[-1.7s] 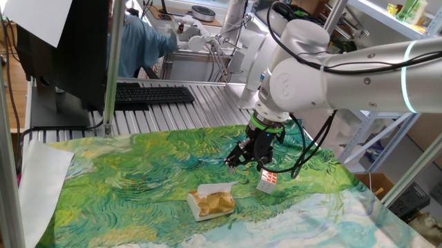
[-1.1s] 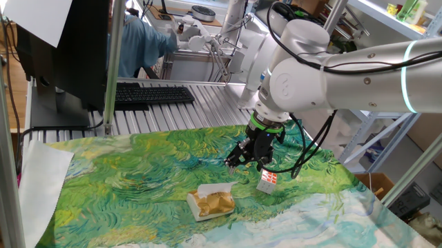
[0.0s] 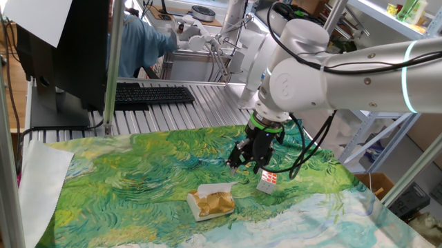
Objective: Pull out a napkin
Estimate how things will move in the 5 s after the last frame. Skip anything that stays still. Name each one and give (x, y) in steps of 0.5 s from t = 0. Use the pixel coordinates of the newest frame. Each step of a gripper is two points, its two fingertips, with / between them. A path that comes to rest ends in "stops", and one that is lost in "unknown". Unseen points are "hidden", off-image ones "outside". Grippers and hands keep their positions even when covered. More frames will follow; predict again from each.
gripper: (232, 174)/(252, 174) (237, 175)/(246, 176) (242, 175)/(242, 175) (242, 175)/(242, 175) (240, 175)/(240, 175) (239, 176)/(239, 176) (235, 177)/(235, 177) (228, 181)/(228, 181) stops

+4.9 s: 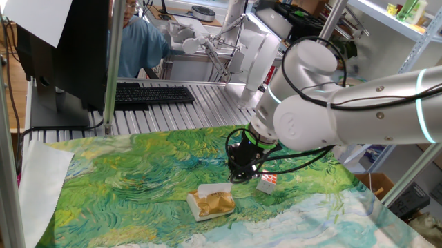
gripper: (229, 180)/(229, 180) (229, 181)/(229, 181) (226, 182)/(226, 182) (224, 180)/(224, 180) (224, 178)/(224, 178) (223, 177)/(223, 177) (222, 178)/(223, 179) (220, 175)/(225, 184) (221, 174)/(231, 192) (219, 176)/(229, 196) (219, 177)/(230, 197)

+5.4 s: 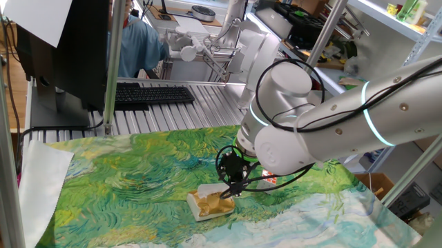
white paper napkin: (214, 189) (214, 189) (214, 191) (214, 189) (216, 185) (224, 184) (231, 184) (236, 183) (238, 184) (239, 185) (228, 211)
gripper: (219, 180)/(227, 195) (221, 183)/(226, 193) (223, 188)/(223, 188) (224, 185)/(224, 185) (229, 179)/(229, 179) (236, 173)/(236, 173) (243, 169)/(243, 169) (251, 167)/(251, 167) stops

